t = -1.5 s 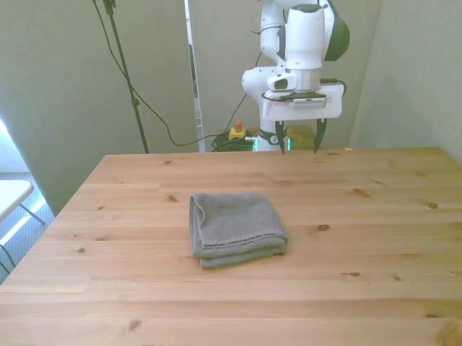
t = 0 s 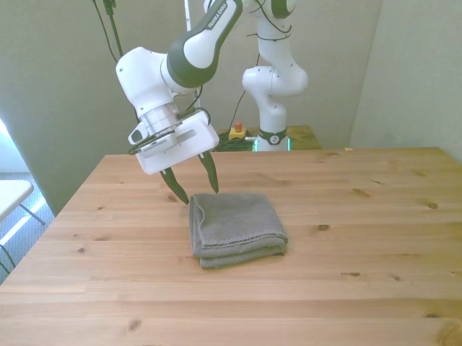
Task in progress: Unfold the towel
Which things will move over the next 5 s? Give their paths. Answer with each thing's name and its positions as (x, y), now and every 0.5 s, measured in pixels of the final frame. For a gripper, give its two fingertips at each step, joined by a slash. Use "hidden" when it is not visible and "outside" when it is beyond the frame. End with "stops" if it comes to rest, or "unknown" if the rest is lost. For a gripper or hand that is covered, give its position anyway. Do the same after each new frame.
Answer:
gray towel: (237, 228) (237, 228) (237, 228) (237, 228) (240, 221) (248, 225) (269, 224) (291, 224) (308, 225) (305, 230) (305, 230)
gripper: (188, 199)/(215, 190) (187, 206)/(214, 196) (190, 205)/(210, 197) (196, 201)/(202, 198) (219, 168)/(220, 168) (268, 162)/(268, 162) (310, 159)/(310, 159) (348, 165)/(348, 165) (367, 177)/(367, 177) (361, 171)/(368, 165) (311, 170)/(332, 166)

